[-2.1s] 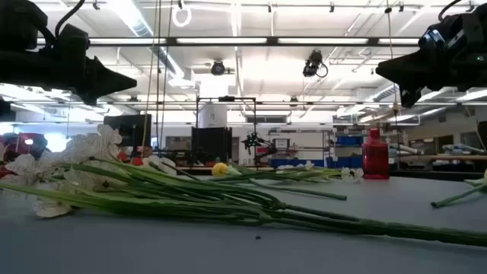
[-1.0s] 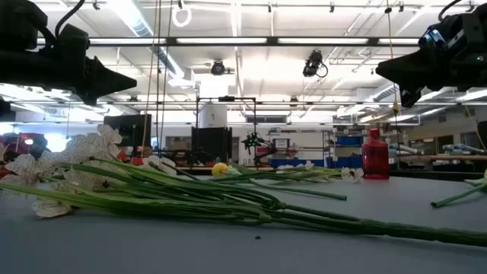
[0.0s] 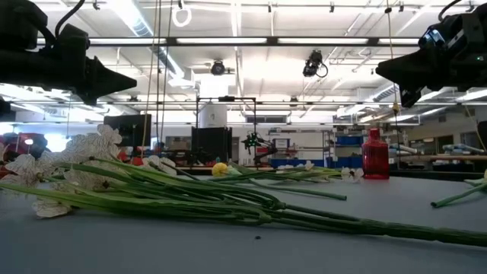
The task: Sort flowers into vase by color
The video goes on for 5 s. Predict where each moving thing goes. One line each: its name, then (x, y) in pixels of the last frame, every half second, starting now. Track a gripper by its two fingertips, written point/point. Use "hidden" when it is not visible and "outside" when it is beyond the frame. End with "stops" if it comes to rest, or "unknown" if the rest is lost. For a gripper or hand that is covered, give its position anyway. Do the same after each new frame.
robot's left gripper: (136, 86)/(136, 86) (136, 86)/(136, 86) (135, 85)/(136, 85) (135, 84)/(136, 84) (136, 70)/(136, 69) (135, 72)/(135, 71) (135, 76)/(135, 75) (135, 79)/(137, 69) (140, 70)/(142, 56) (157, 60)/(160, 47) (153, 69)/(158, 57)
robot's right gripper: (377, 68)/(374, 73) (377, 68)/(374, 73) (377, 68)/(374, 73) (377, 69)/(374, 73) (377, 68)/(374, 73) (377, 68)/(374, 72) (377, 68)/(374, 72) (377, 68)/(374, 72) (372, 50)/(371, 56) (357, 56)/(357, 62) (309, 59)/(311, 65)

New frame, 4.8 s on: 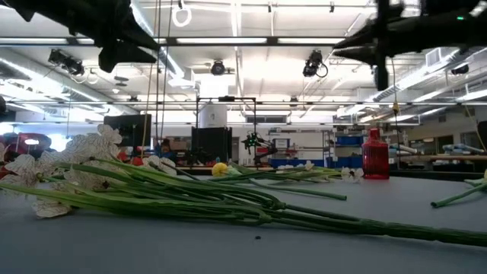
dark tulip with green leaves: (268, 172) (268, 172) (268, 172) (268, 172) (268, 172) (268, 172) (268, 172) (268, 172) (259, 121) (249, 71) (241, 31)
robot's left gripper: (156, 63)/(160, 51) (152, 81)/(159, 69) (168, 86)/(175, 74) (170, 88)/(178, 75) (160, 99)/(171, 87) (157, 102)/(168, 91) (155, 104)/(167, 94) (155, 105)/(166, 96) (171, 88)/(180, 76) (204, 44)/(209, 29) (236, 22)/(240, 7)
robot's right gripper: (328, 51)/(329, 57) (301, 85)/(304, 90) (290, 87)/(293, 91) (283, 133)/(292, 135) (284, 150)/(291, 150) (302, 170)/(308, 168) (294, 174)/(300, 173) (297, 178)/(297, 178) (262, 121)/(262, 121) (251, 59)/(251, 59) (244, 47)/(244, 47)

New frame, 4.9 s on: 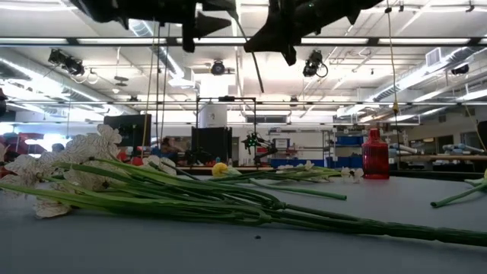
dark tulip with green leaves: (242, 30) (239, 34) (236, 37) (239, 44) (238, 47) (258, 41) (305, 37) (334, 45) (357, 56) (359, 68) (363, 91)
robot's left gripper: (232, 23)/(236, 8) (240, 19)/(240, 18) (240, 26)/(240, 25) (245, 26)/(245, 25) (244, 30)/(245, 27) (208, 22)/(211, 6) outside stops
robot's right gripper: (245, 48)/(245, 48) (244, 43)/(246, 49) (247, 7)/(249, 22) (233, 4)/(235, 20) (234, 12)/(234, 14) (249, 17)/(250, 18) (298, 13)/(298, 14) (337, 26)/(338, 26) (348, 43)/(349, 43) (352, 54)/(353, 54) (355, 80)/(359, 81)

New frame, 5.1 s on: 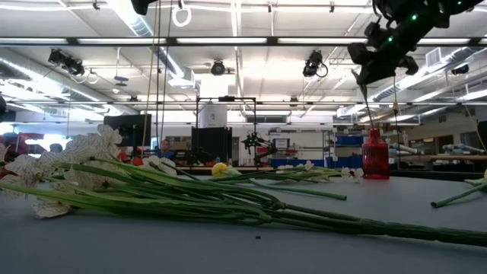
robot's right gripper: (356, 84)/(362, 85) (367, 94)/(376, 95) (372, 96)/(389, 102) (347, 84)/(365, 95) (301, 106)/(322, 120) (246, 124)/(265, 144) (198, 118)/(217, 133) (156, 123)/(174, 136) (130, 155)/(147, 162) (132, 165)/(148, 167) (132, 181)/(150, 180)

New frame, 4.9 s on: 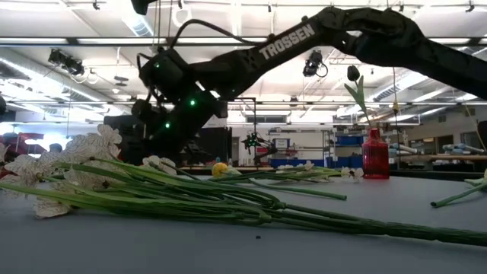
red blossom sprig: (140, 164) (141, 164) (142, 165) (142, 165) (142, 165) (142, 165) (142, 165) (142, 165) (147, 157) (174, 117) (201, 77)
robot's left gripper: outside outside outside outside (179, 1)/outside (164, 85)/(163, 81) (165, 132)/(154, 130) (155, 171)/(142, 169) (154, 181)/(147, 181) (157, 164)/(156, 164) (187, 91)/(186, 91)
robot's right gripper: (128, 179)/(147, 179) (151, 187)/(153, 187) (188, 180)/(189, 180) (179, 171)/(195, 171) (179, 126)/(199, 131) (207, 98)/(222, 103) (254, 71)/(268, 82) (280, 86)/(294, 98) (285, 91)/(300, 103) (289, 66)/(301, 78) (278, 32)/(284, 56)

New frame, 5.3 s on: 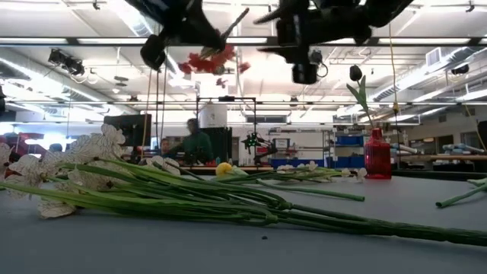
red blossom sprig: (217, 53) (224, 37) (226, 34) (227, 32) (229, 35) (228, 43) (245, 50) (289, 27) (339, 23) (362, 42) (364, 56)
robot's left gripper: (224, 45)/(223, 46) (236, 24)/(236, 25) (237, 21)/(237, 23) (237, 22)/(237, 23) (242, 25)/(242, 26) (245, 22)/(243, 27) (226, 4)/(223, 7) (207, 26)/(204, 15) (200, 40)/(198, 27) (194, 65)/(194, 53) (194, 67)/(194, 56)
robot's right gripper: (253, 23)/(257, 48) (239, 13)/(241, 40) (236, 8)/(236, 27) (234, 13)/(234, 28) (232, 17)/(232, 31) (232, 25)/(232, 27) (237, 51)/(237, 52) (274, 32)/(275, 33) (345, 39)/(345, 39) (360, 64)/(361, 64) (361, 81)/(362, 81)

